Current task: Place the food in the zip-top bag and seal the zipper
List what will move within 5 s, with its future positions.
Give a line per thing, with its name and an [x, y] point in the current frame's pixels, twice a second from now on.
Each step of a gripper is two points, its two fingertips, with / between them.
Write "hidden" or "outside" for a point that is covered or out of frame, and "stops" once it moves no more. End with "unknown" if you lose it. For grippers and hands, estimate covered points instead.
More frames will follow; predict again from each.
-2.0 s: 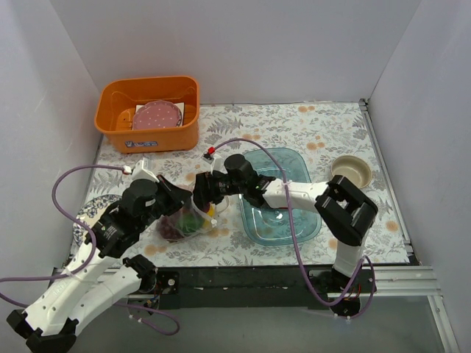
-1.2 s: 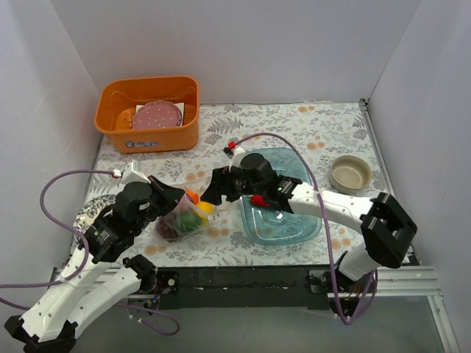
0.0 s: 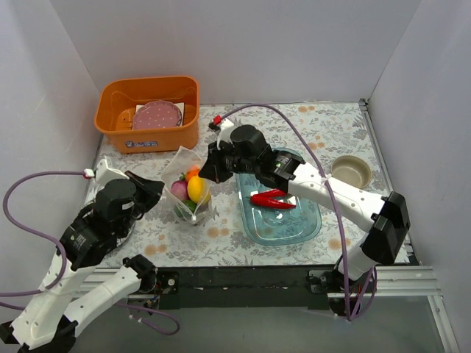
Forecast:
clear zip-top bag of produce: [188, 188] [187, 205] [188, 217] stops
red chili pepper: [272, 194] hidden hidden [272, 194] [272, 194] [272, 194] [273, 193] [273, 193] [274, 191] [275, 190] [278, 186]
robot's left gripper: [161, 182]/[162, 181] [153, 182]/[154, 181] [179, 199]/[180, 198] [183, 193]/[184, 193] [185, 193]/[186, 192] stops
robot's right gripper: [199, 174]/[199, 174] [196, 185]/[196, 185] [214, 210]/[220, 208] [238, 184]/[257, 181] [265, 198]/[281, 193] [265, 206]/[279, 201] [264, 206]/[276, 201] [265, 206]/[278, 200] [267, 201]/[282, 195] [270, 209]/[282, 203] [270, 208]/[274, 206]

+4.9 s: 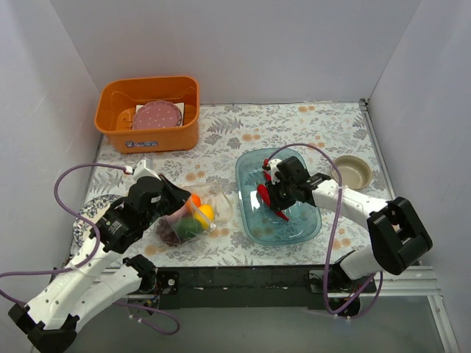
red chili pepper: [272, 203] [266, 202] [250, 201] [235, 206] [223, 205] [210, 207] [205, 207] [200, 207] [202, 207] stops
red chili pepper: [278, 186] hidden [288, 188] [288, 188] [288, 188] [288, 188] [288, 188] [288, 188] hidden [288, 188] [288, 188]
robot's left gripper: [188, 192]/[189, 192] [188, 192]/[189, 192] [190, 192]/[191, 192] [193, 193]/[194, 192] [201, 196]/[202, 196] [202, 196]/[203, 195] [199, 194]/[200, 193] [192, 193]/[193, 192] [191, 193]/[192, 192] [191, 193]/[192, 192] [187, 191]/[188, 190]
robot's right gripper: [271, 207]/[275, 205] [266, 208]/[269, 205] [254, 204]/[257, 202] [240, 222]/[241, 220] [225, 209]/[226, 206] [211, 209]/[212, 207] [201, 208]/[203, 207] [198, 217]/[204, 211] [214, 203]/[224, 195] [256, 191]/[271, 187] [265, 188]/[277, 185]

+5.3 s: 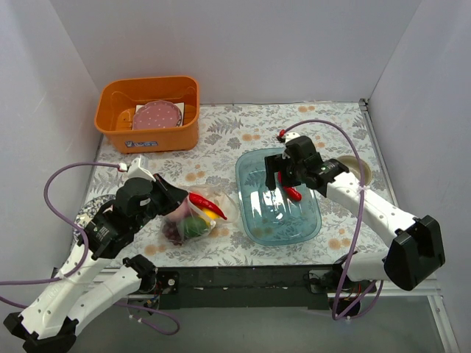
red chili pepper: [288, 188] [288, 188] [288, 188] [288, 188] [288, 187] [288, 188] [286, 191] [278, 188] [258, 205] [240, 217] [227, 209]
robot's right gripper: [266, 183]/[289, 178] [272, 184]/[294, 179] [273, 187]/[292, 182] [277, 192]/[290, 188] [277, 189]/[289, 186] [280, 188]/[290, 185] [282, 196]/[288, 194] [276, 189]/[280, 187] [258, 210]/[260, 208] [242, 225]/[242, 222] [227, 212]/[228, 209]

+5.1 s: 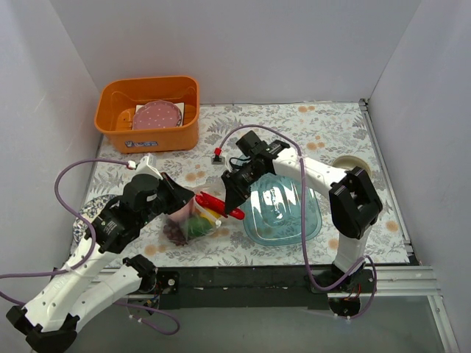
clear zip-top bag of produce: [194, 216] [194, 216] [194, 216] [194, 216] [194, 216] [195, 216] [195, 216] [195, 216] [200, 210] [204, 206] [210, 204]
red chili pepper: [210, 206] [209, 206] [207, 206] [206, 206] [208, 207] [208, 207] [208, 206] [208, 205] [208, 193] [210, 188] [215, 185]
red chili pepper: [223, 207] [215, 206] [209, 205] [207, 206] [212, 209] [211, 208] [211, 208] [211, 209] [207, 207] [206, 204] [209, 199]
robot's left gripper: [192, 192]/[193, 192] [194, 193]/[195, 192] [193, 193]/[194, 192] [191, 192]/[192, 191] [189, 191]/[190, 191] [188, 192]/[189, 191] [187, 192]/[188, 191] [187, 192]/[188, 191] [198, 190]/[199, 189] [209, 199]/[225, 192] [191, 207]/[201, 193]
robot's right gripper: [224, 212]/[224, 210] [207, 215]/[207, 212] [203, 208]/[205, 206] [201, 222]/[209, 210] [214, 203]/[230, 191] [232, 209]/[242, 204] [230, 209]/[236, 206] [231, 209]/[231, 209] [218, 193]/[218, 193] [223, 187]/[223, 187] [232, 187]/[232, 187]

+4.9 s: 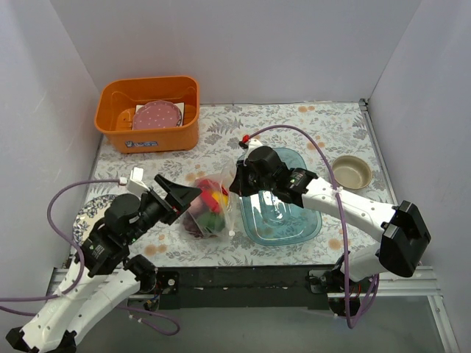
clear zip-top bag of produce: [210, 204] [213, 200] [217, 197] [221, 195] [222, 192] [221, 190] stops
red chili pepper: [214, 185] [218, 183] [220, 181] [223, 177] [224, 175] stops
red chili pepper: [208, 199] [210, 196] [214, 194] [217, 189] [216, 186] [214, 183] stops
robot's left gripper: [190, 203]/[201, 189] [201, 230]/[211, 215] [210, 229]/[219, 215] [216, 220]/[227, 205] [208, 200]/[223, 186] [206, 215]/[216, 200] [218, 230]/[231, 217] [221, 223]/[231, 213] [227, 213]/[229, 212] stops
robot's right gripper: [231, 188]/[231, 188] [236, 184]/[236, 184] [239, 183]/[239, 183] [240, 180]/[240, 180] [236, 182]/[236, 182] [242, 179]/[242, 179] [243, 178]/[243, 178] [243, 178]/[243, 178] [243, 181]/[243, 181] [252, 178]/[260, 179] [236, 223]/[244, 223]

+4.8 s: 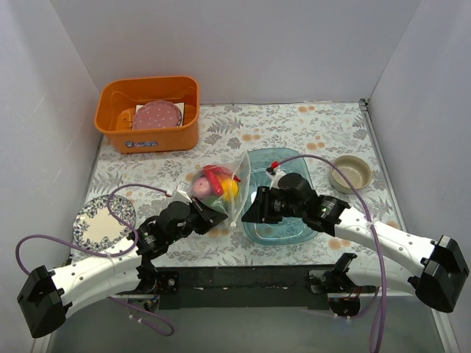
robot's right gripper: [242, 218]/[249, 218] [232, 222]/[239, 222] [231, 224]/[236, 225] [231, 225]/[232, 225] [231, 222]/[232, 222] [234, 220]/[235, 220] [235, 218]/[236, 218] [235, 219]/[236, 219] [237, 213]/[238, 213] stops

